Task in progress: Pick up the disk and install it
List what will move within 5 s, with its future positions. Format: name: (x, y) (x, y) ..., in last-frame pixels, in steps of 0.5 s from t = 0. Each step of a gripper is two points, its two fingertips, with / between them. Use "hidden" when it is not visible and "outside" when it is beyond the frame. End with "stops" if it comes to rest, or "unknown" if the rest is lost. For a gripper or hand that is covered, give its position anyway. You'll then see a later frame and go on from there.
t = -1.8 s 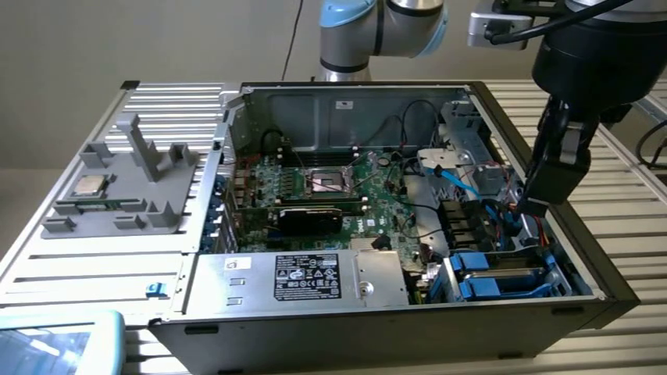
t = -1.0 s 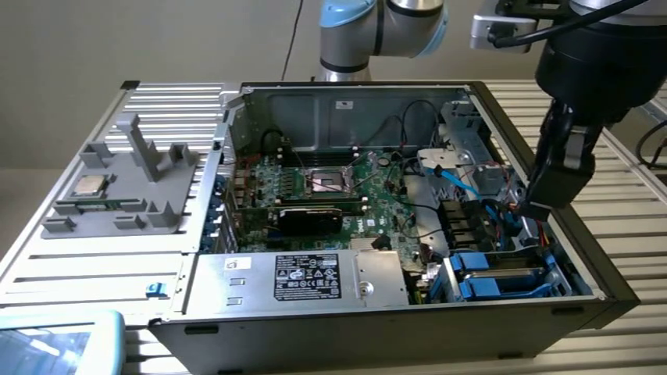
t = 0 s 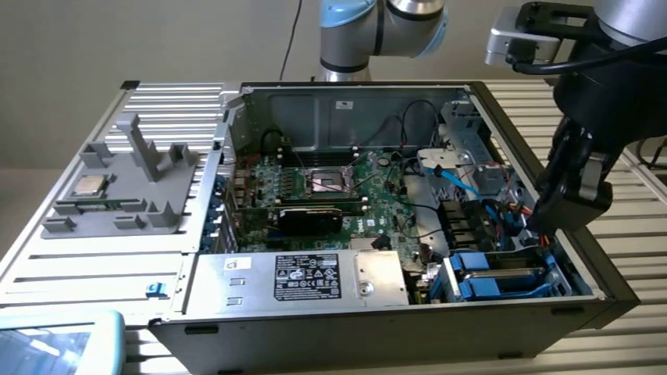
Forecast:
gripper: (547, 189)/(541, 225) (542, 185)/(539, 221) (537, 181)/(538, 218) (532, 179)/(537, 217) (536, 185)/(542, 224) (542, 193)/(549, 235) (540, 192)/(547, 234) (533, 192)/(545, 234) (529, 191)/(544, 234) (529, 196)/(545, 239) (537, 198)/(553, 242)

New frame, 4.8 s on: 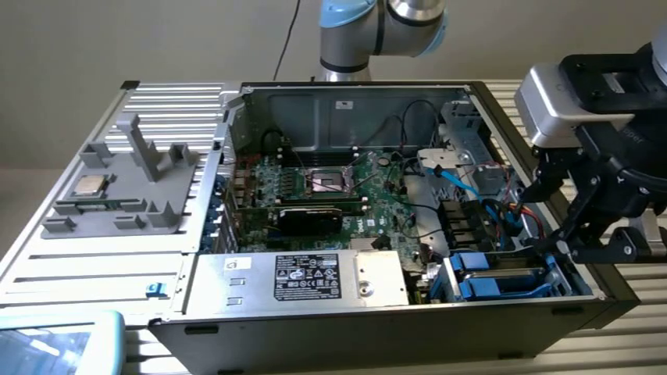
gripper: (534, 199)/(551, 243) (538, 199)/(555, 243) (536, 203)/(554, 247) (537, 206)/(555, 250) (537, 209)/(555, 254) (535, 212)/(553, 256) (532, 217)/(550, 262) (529, 220)/(547, 264) (526, 221)/(546, 264) (528, 221)/(549, 264) (533, 226)/(550, 261)

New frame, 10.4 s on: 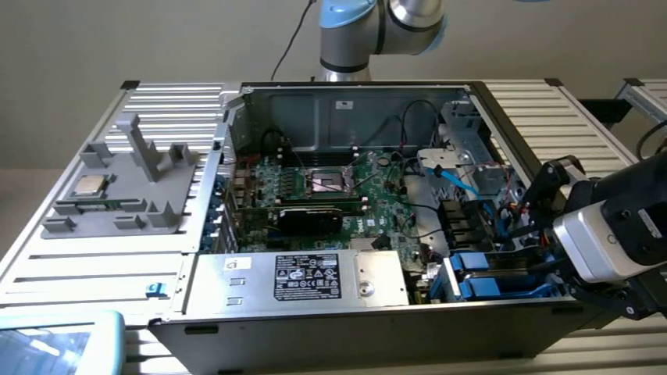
gripper: (522, 232)/(539, 264) (521, 231)/(538, 263) (520, 229)/(537, 261) (520, 229)/(536, 261) (522, 234)/(532, 255) (525, 241)/(528, 248) (527, 235)/(530, 241) (529, 227)/(532, 232) (529, 225)/(532, 231) (529, 231)/(533, 236) (529, 233)/(533, 238)

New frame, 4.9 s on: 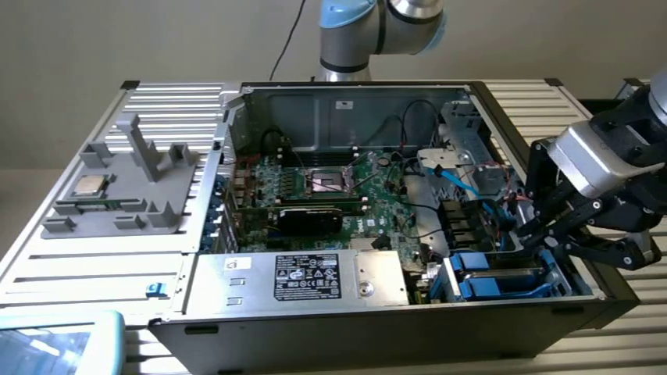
gripper: (529, 232)/(533, 238) (530, 236)/(534, 241) (530, 235)/(534, 240) (531, 240)/(535, 245) (530, 239)/(535, 244) (531, 240)/(536, 245) (531, 239)/(536, 243) (526, 240)/(531, 245) (521, 236)/(526, 241) (517, 228)/(521, 232) (515, 226)/(519, 230)

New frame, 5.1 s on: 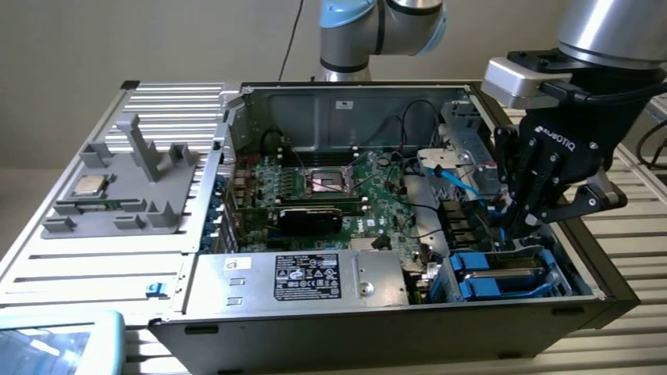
gripper: (514, 226)/(519, 230) (514, 226)/(518, 230) (513, 226)/(517, 230) (513, 226)/(517, 230) (513, 226)/(517, 230) (513, 226)/(516, 230) (510, 226)/(513, 231) (510, 229)/(514, 233) (514, 235)/(517, 239) (514, 239)/(517, 243) (513, 241)/(516, 245)

